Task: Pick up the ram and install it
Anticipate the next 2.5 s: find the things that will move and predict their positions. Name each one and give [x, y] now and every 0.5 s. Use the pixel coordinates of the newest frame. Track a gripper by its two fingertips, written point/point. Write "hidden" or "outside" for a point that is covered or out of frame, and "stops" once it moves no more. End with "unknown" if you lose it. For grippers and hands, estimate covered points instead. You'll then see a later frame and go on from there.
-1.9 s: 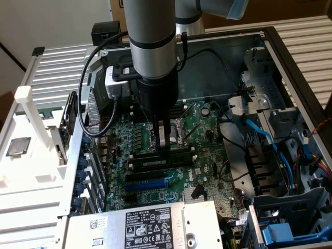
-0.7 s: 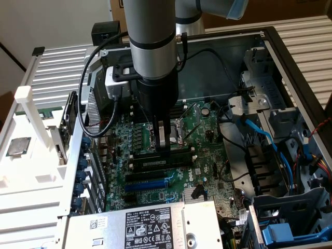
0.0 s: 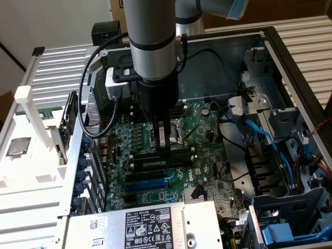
black robot gripper: [165, 157]/[164, 155] [165, 157]/[164, 154] [164, 155]/[164, 153] [164, 151]/[164, 149] stops

